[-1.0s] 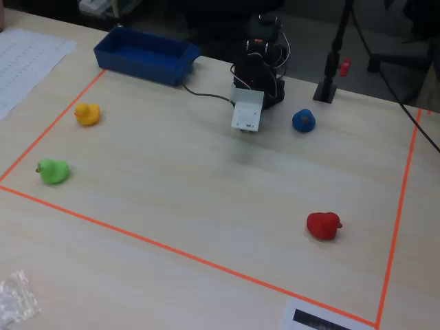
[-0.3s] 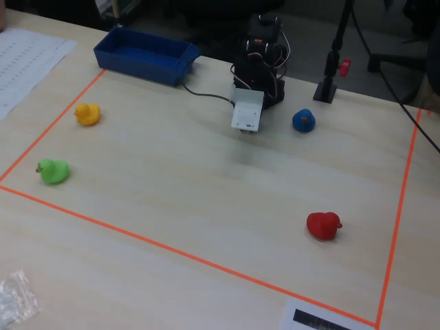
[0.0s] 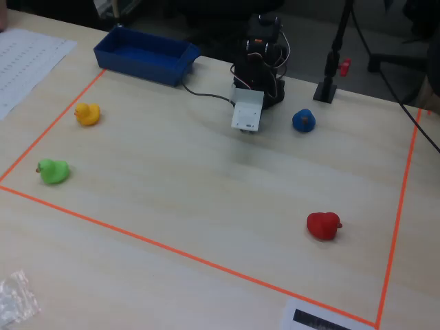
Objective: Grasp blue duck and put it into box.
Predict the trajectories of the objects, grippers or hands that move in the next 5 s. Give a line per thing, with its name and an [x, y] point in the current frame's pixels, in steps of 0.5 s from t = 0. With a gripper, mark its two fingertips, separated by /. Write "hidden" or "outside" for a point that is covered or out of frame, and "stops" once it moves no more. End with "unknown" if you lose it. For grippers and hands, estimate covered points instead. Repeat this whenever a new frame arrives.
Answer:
blue duck: [304, 121] [304, 121] [304, 121] [304, 121] [304, 121] hidden hidden hidden hidden hidden [118, 46]
black robot gripper: [243, 131]/[249, 132] [243, 131]/[249, 132] [242, 131]/[249, 132] [245, 123]/[251, 124] [258, 112]/[267, 112] [279, 116]/[297, 114] [296, 120]/[320, 115] [292, 121]/[312, 119] [288, 122]/[304, 122] [221, 96]/[235, 99] [112, 53]/[124, 60]

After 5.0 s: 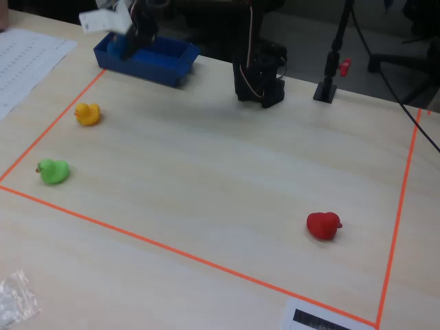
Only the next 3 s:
blue duck: [118, 46] [136, 45] [155, 45] [148, 52] [141, 58] stops
black robot gripper: [112, 53]/[124, 60] [130, 47]/[140, 52] [147, 41]/[155, 45] [188, 87]/[195, 90] [228, 133]/[234, 135] [236, 129]/[242, 131] [236, 129]/[242, 131]

